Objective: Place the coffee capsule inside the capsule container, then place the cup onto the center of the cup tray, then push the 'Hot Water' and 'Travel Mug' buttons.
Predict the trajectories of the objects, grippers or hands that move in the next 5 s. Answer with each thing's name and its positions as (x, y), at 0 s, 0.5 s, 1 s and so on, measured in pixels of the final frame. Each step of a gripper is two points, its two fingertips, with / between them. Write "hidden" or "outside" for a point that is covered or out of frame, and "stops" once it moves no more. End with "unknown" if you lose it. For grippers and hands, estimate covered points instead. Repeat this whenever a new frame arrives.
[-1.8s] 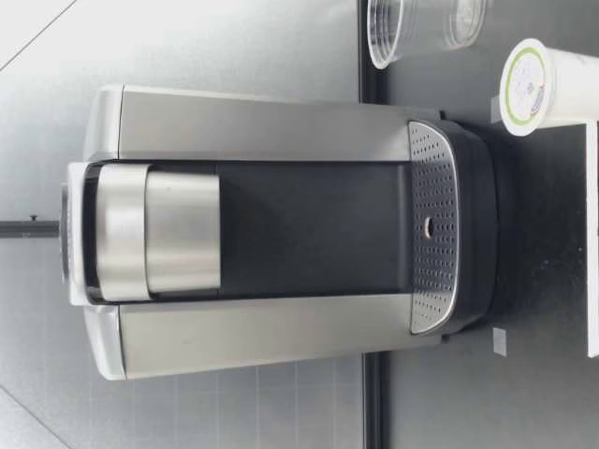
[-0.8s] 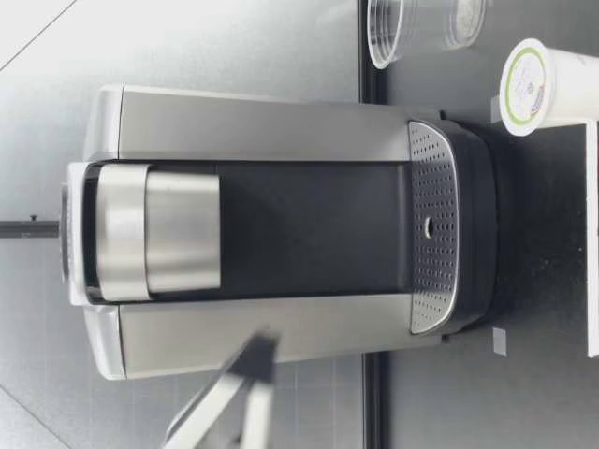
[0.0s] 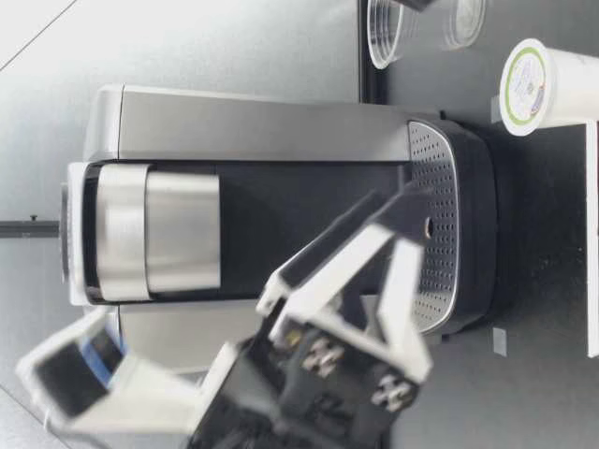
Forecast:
white coffee capsule: (554, 88) (554, 88) (554, 88) (554, 88) (554, 88) (552, 90) (529, 117) (474, 194) (435, 240) (417, 250) (398, 259)
silver coffee machine lid: (107, 233) (107, 233) (107, 233) (107, 233) (107, 233) (107, 233) (107, 233) (107, 233) (99, 233) (86, 233) (73, 233)
robot's left gripper: (365, 213)/(409, 209) (431, 170)/(504, 164) (464, 155)/(543, 144) (479, 138)/(561, 123) (485, 115)/(568, 93) (487, 104)/(555, 83) (489, 110)/(546, 92) (405, 207)/(442, 204) (341, 261)/(364, 272) stops
robot's right gripper: outside outside (506, 9)/(505, 10) (511, 18)/(510, 19) (515, 18)/(513, 19) (513, 21)/(512, 21) (498, 22)/(497, 22) (233, 140)/(233, 140) (122, 194)/(123, 193) (82, 183)/(83, 183) outside

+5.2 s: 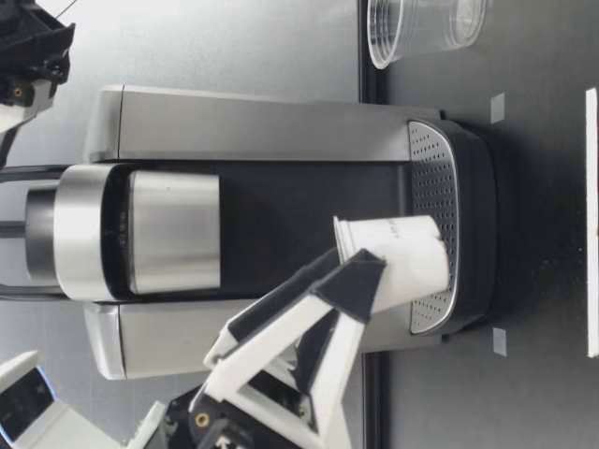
white coffee capsule: (390, 263) (384, 258) (373, 248) (105, 236) (20, 243) (32, 246) (66, 235) (85, 229) (84, 231) (102, 233) (102, 233)
silver coffee machine lid: (67, 233) (45, 233) (33, 233) stops
robot's left gripper: (339, 263)/(360, 273) (333, 258)/(353, 268) (323, 250)/(341, 259) (54, 213)/(63, 233) outside outside/(33, 255) (18, 226)/(76, 237) (38, 223)/(113, 235) (13, 233)/(86, 244) outside/(57, 253) outside
robot's right gripper: outside outside (0, 161)/(1, 160) outside outside outside outside outside outside outside outside

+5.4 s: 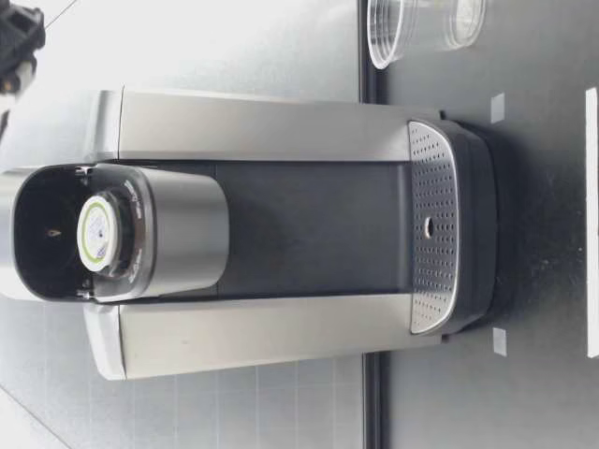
silver coffee machine lid: (35, 233) (35, 233) (40, 237) (75, 234) (92, 233) (103, 233) stops
robot's right gripper: outside (2, 175)/(3, 174) outside outside (17, 169)/(18, 169) (18, 120)/(19, 119) outside outside outside outside outside

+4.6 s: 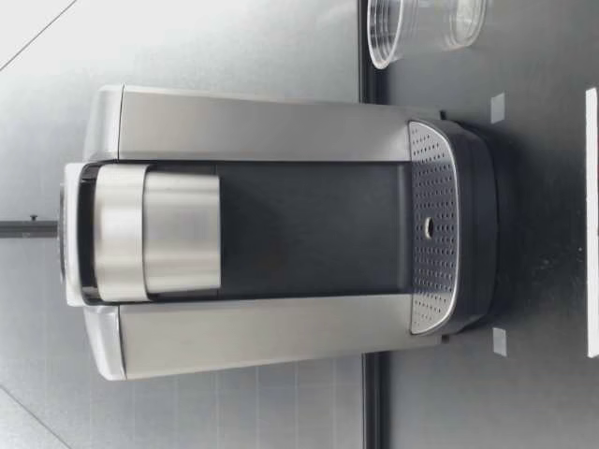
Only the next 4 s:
clear plastic cup: (424, 15) (428, 12) (370, 58) (370, 136) (370, 202) (372, 216) (383, 217) stops
robot's right gripper: outside outside outside (317, 81)/(319, 79) (327, 137)/(330, 135) (331, 149)/(334, 147) (314, 173)/(352, 137) (306, 134)/(347, 94) (211, 76)/(243, 71)

